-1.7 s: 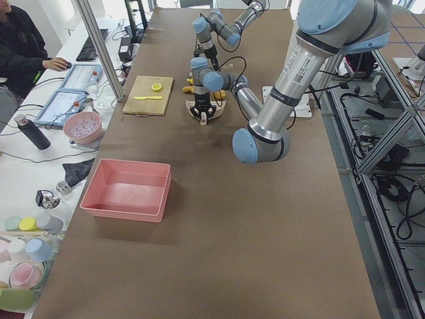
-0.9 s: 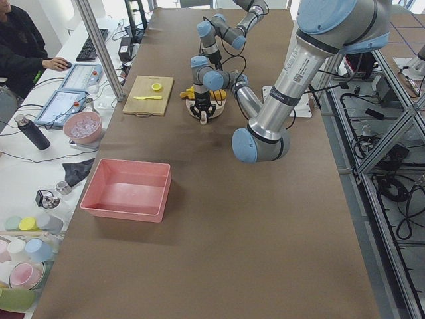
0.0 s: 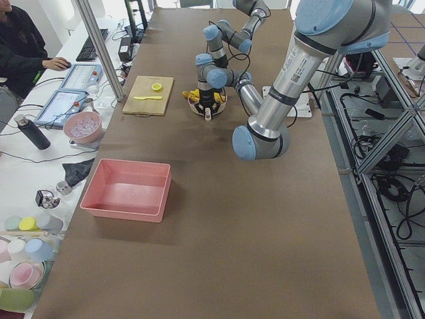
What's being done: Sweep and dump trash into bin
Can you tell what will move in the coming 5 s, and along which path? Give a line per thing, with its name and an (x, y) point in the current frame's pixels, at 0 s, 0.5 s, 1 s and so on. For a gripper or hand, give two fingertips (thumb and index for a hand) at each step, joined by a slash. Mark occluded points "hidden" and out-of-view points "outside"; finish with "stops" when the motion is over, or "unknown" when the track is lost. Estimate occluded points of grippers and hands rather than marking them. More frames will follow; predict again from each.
beige dustpan: (207, 106) (208, 106) (208, 106) (208, 106) (209, 106) (209, 106) (208, 105) (207, 105) (208, 102) (206, 99) (199, 93)
beige brush with black bristles: (215, 84) (213, 83) (212, 82) (210, 81) (206, 78) (203, 76) (200, 78) (198, 80) (201, 74) (203, 67) (201, 55)
yellow toy corn cob: (203, 93) (203, 93) (204, 94) (204, 94) (205, 94) (205, 94) (205, 93) (204, 91) (204, 89) (202, 87) (192, 80)
toy ginger root: (191, 96) (191, 95) (192, 95) (192, 94) (193, 94) (193, 94) (192, 93) (191, 92) (192, 90) (191, 88) (181, 82)
orange-brown toy potato: (217, 97) (216, 98) (216, 99) (215, 100) (215, 100) (215, 100) (214, 100) (214, 100) (214, 98) (212, 96) (200, 92)
robot's left gripper: (206, 119)/(212, 119) (206, 120)/(212, 120) (206, 120)/(212, 120) (206, 119)/(212, 119) (206, 118)/(212, 118) (207, 119)/(212, 118) (206, 119)/(212, 119) (206, 122)/(211, 122) (207, 120)/(213, 120) (208, 116)/(213, 116) (207, 111)/(213, 110)
robot's right gripper: (231, 88)/(231, 86) (230, 88)/(230, 86) (228, 86)/(228, 84) (226, 85)/(226, 83) (224, 82)/(224, 80) (217, 78)/(217, 76) (212, 81)/(212, 79) (212, 81)/(211, 79) (215, 77)/(214, 75) (219, 69)/(219, 67) (219, 57)/(218, 55)

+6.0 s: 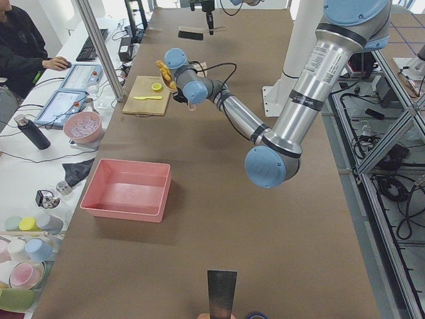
beige dustpan: (185, 82) (168, 102) (151, 121) (142, 158) (138, 189) (136, 193) (135, 188) (134, 177) (135, 167) (154, 146) (174, 125)
beige brush with black bristles: (197, 33) (194, 27) (191, 21) (190, 19) (190, 19) (190, 19) (190, 19) (191, 18) (191, 18) (193, 23) (195, 27)
yellow toy corn cob: (173, 68) (158, 88) (142, 108) (134, 142) (135, 170) (150, 171) (156, 172) (158, 173) stops
toy ginger root: (163, 70) (145, 89) (127, 107) (118, 141) (117, 171) (130, 178) (135, 182) stops
orange-brown toy potato: (177, 85) (162, 105) (147, 125) (140, 161) (138, 191) (141, 195) (142, 199) (143, 204) (143, 208) stops
hand on the left: (64, 62)/(70, 64) (64, 62)/(70, 64) (64, 62)/(70, 64) (64, 62)/(70, 64) (64, 62)/(70, 64) (64, 62)/(70, 64) (64, 62)/(70, 64) (64, 62)/(70, 64) (64, 63)/(70, 65) (55, 64)/(61, 67) (46, 65)/(51, 69)
robot's left gripper: (186, 104)/(193, 103) (171, 117)/(178, 115) (162, 152)/(170, 150) (156, 205)/(165, 202) (155, 226)/(164, 223) (142, 218)/(153, 215) (136, 210)/(147, 208) (135, 202)/(146, 201) (139, 161)/(149, 159) (151, 122)/(160, 120) (173, 114)/(181, 114)
robot's right gripper: (211, 36)/(211, 34) (206, 27)/(206, 26) (205, 25)/(205, 23) (206, 25)/(205, 24) (205, 25)/(205, 24) (206, 25)/(205, 24) (206, 25)/(206, 24) (208, 25)/(207, 24) (207, 24)/(206, 22) (207, 22)/(207, 20) (206, 29)/(206, 27)

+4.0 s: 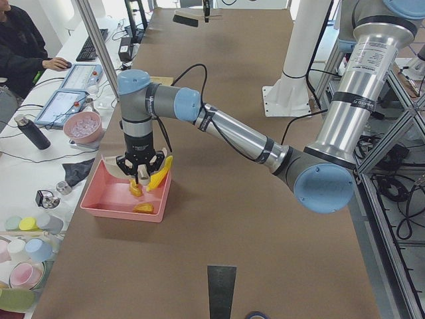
beige dustpan: (134, 167) (154, 147) (173, 126) (190, 110) (198, 121) (200, 128) (200, 133) stops
beige brush with black bristles: (191, 18) (193, 23) (195, 27) (196, 32) (200, 34) (203, 37) (206, 41) (206, 46) (206, 47) stops
reacher stick with green handle: hidden hidden hidden (40, 62) (36, 31) (39, 24) (44, 24) (17, 20) (6, 25) (6, 35) (6, 43)
hand on the left: (64, 62)/(70, 64) (56, 64)/(61, 67) (47, 65)/(52, 69) (37, 64)/(42, 68) (25, 52)/(30, 55) (20, 45)/(25, 50) (16, 41)/(22, 46) (11, 41)/(17, 46) (8, 40)/(14, 44) (7, 40)/(12, 43) (6, 39)/(10, 42)
robot's left gripper: (139, 163)/(149, 161) (150, 123)/(159, 121) (172, 114)/(180, 113) (189, 122)/(195, 122) (195, 134)/(202, 135) (195, 137)/(205, 138) (192, 133)/(209, 136) (193, 133)/(209, 136) (192, 132)/(209, 135) (192, 128)/(209, 132) (176, 124)/(194, 128)
robot's right gripper: (207, 24)/(206, 22) (207, 22)/(207, 21) (206, 29)/(206, 27) (211, 34)/(211, 32) (213, 36)/(213, 34) (215, 39)/(215, 37) (218, 43)/(218, 41) (218, 48)/(218, 46) (218, 50)/(217, 45) (212, 39)/(212, 32) (208, 25)/(208, 18)

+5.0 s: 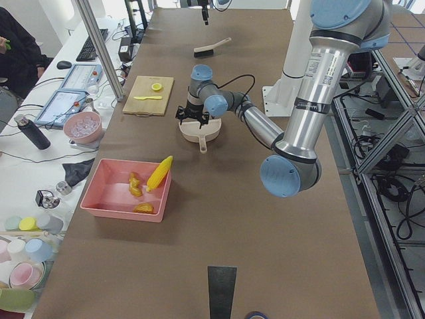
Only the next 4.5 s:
reacher stick with green handle: (6, 44) (8, 32) (15, 24) (34, 28) (45, 29) (42, 27) (39, 24) (44, 26) (52, 30) (58, 33)
hand on the left: (5, 39)/(9, 42) (10, 39)/(16, 46) (14, 40)/(21, 48) (18, 42)/(24, 47) (20, 44)/(26, 47) (20, 45)/(25, 49) (19, 46)/(24, 50) (18, 47)/(24, 51) stops
hand on the right: (39, 73)/(41, 77) (39, 73)/(41, 77) (39, 73)/(41, 77) (39, 73)/(41, 77) (39, 73)/(41, 77) (39, 73)/(41, 77) (39, 73)/(41, 77) (44, 52)/(46, 56) (51, 25)/(53, 28) (56, 2)/(59, 5)
robot's left gripper: (177, 124)/(195, 128) (150, 124)/(168, 124) (142, 133)/(156, 124) (133, 153)/(146, 141) (119, 178)/(134, 164) (123, 203)/(133, 185) (131, 207)/(138, 186) (136, 201)/(141, 179) (141, 204)/(147, 182) (141, 217)/(147, 193)
robot's right gripper: (208, 25)/(208, 19) (208, 17)/(208, 11) (208, 11)/(208, 6) (206, 10)/(207, 4) (206, 9)/(206, 4) (206, 8)/(207, 2) (207, 8)/(208, 3) (207, 8)/(208, 3) (204, 7)/(205, 1) (204, 5)/outside

